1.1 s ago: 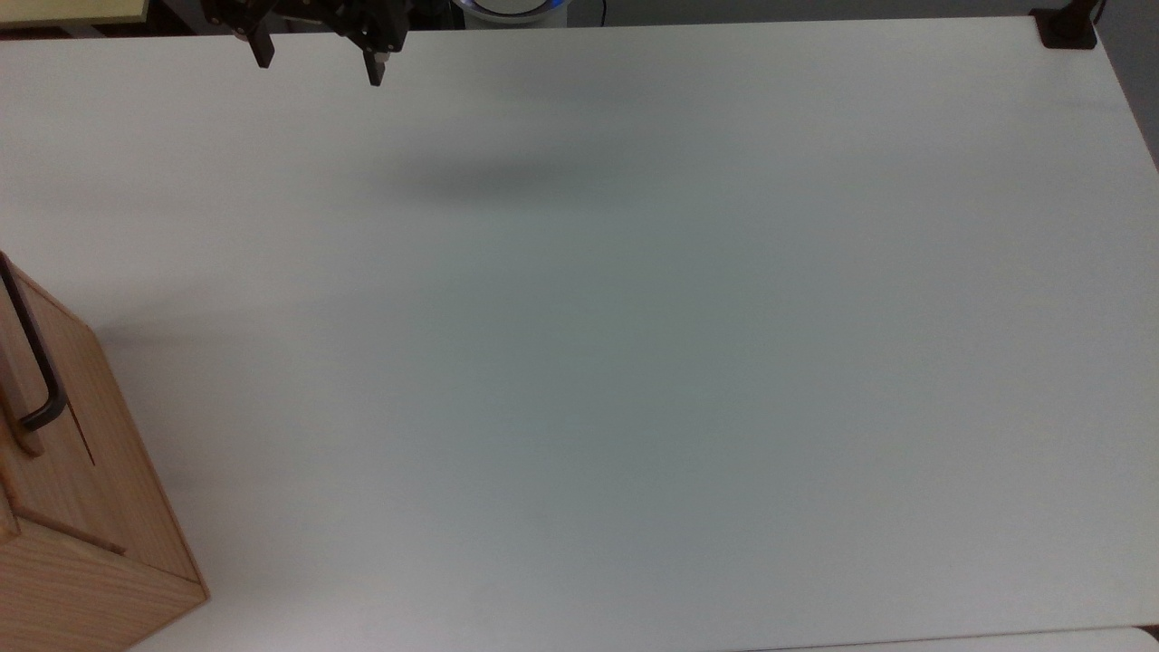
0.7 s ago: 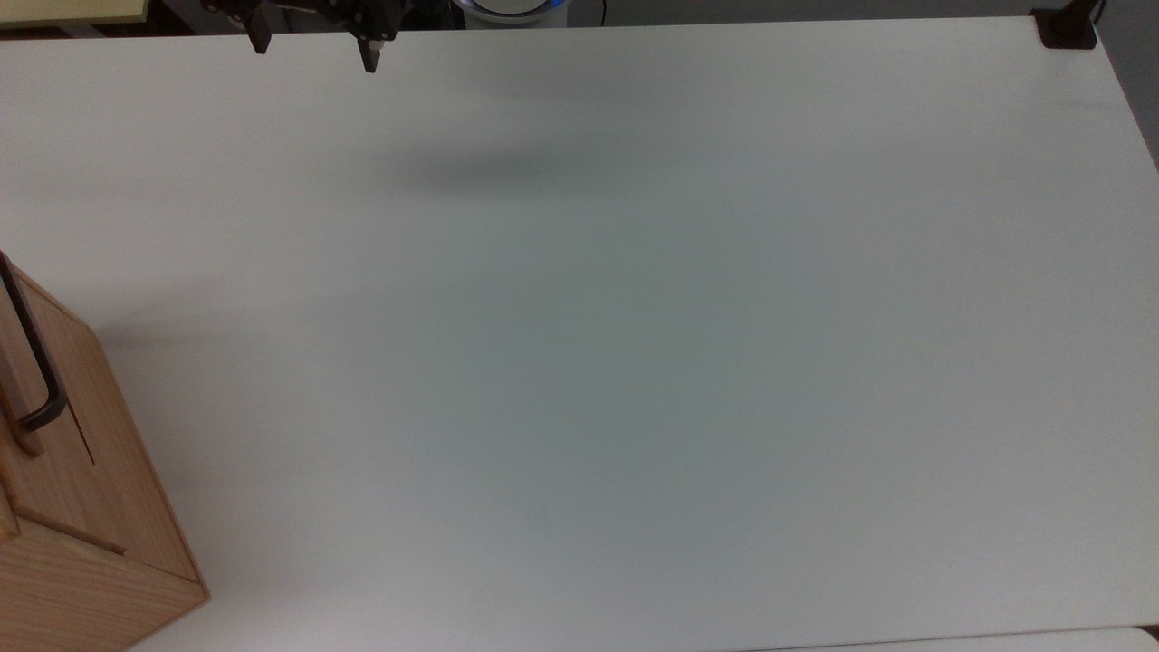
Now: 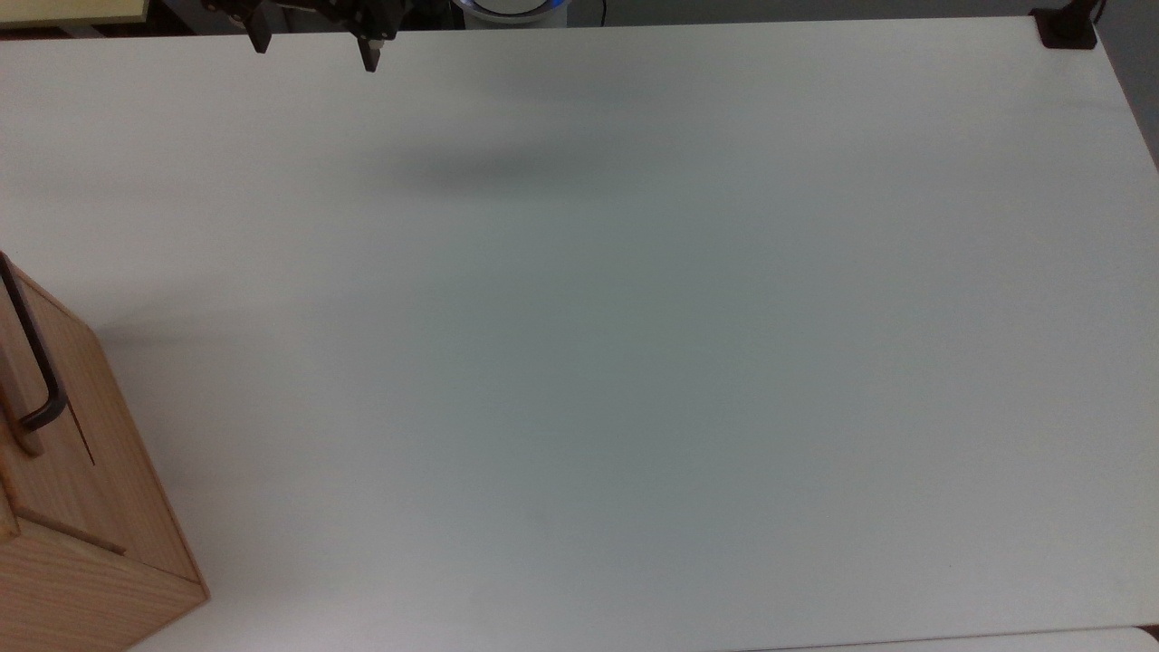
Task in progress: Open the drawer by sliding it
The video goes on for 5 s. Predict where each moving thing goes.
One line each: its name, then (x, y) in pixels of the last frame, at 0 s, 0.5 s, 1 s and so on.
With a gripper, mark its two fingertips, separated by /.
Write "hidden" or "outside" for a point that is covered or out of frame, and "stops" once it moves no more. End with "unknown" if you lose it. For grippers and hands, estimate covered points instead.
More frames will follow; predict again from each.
wooden drawer with black handle: (36, 417) (36, 417) (36, 417) (36, 417) (36, 417) (36, 417) (36, 417) (36, 417) (36, 417) (53, 397) (86, 361)
gripper: (271, 53)/(369, 70) (270, 53)/(369, 71) (270, 57)/(371, 69) (252, 96)/(359, 79) (143, 178)/(265, 168) (23, 298)/(150, 299) outside/(87, 317) (5, 318)/(42, 318) (10, 318)/(30, 318) (26, 308)/(47, 308) (138, 253)/(156, 251)

